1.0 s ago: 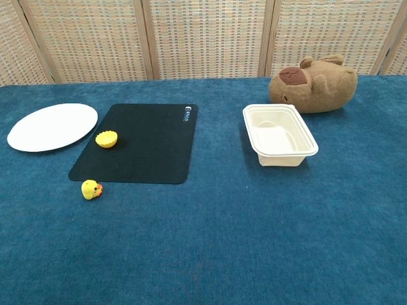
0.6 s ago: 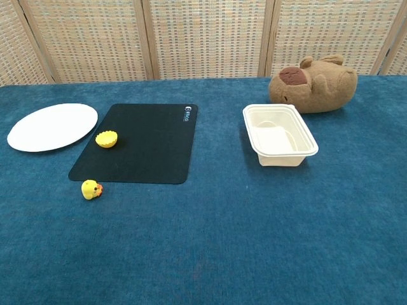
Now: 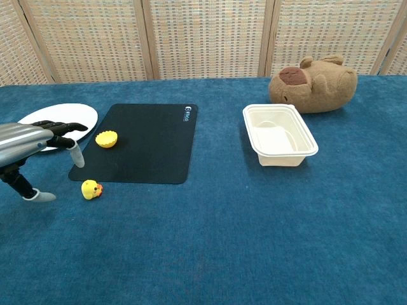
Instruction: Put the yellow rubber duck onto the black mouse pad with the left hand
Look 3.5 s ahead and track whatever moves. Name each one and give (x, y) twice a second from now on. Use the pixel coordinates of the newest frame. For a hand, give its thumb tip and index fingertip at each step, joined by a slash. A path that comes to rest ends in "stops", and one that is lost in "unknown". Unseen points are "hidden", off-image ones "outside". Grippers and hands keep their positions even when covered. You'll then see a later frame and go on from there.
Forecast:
yellow rubber duck: (92, 189) (92, 189) (88, 186) (77, 152) (78, 126) (95, 125) (104, 134) (106, 136)
left robot hand: (53, 197)/(81, 165) (83, 198)/(100, 178) (91, 198)/(101, 187) (80, 164)/(90, 154) (82, 137)/(91, 128) (99, 135)/(106, 127) (103, 144)/(123, 99) outside

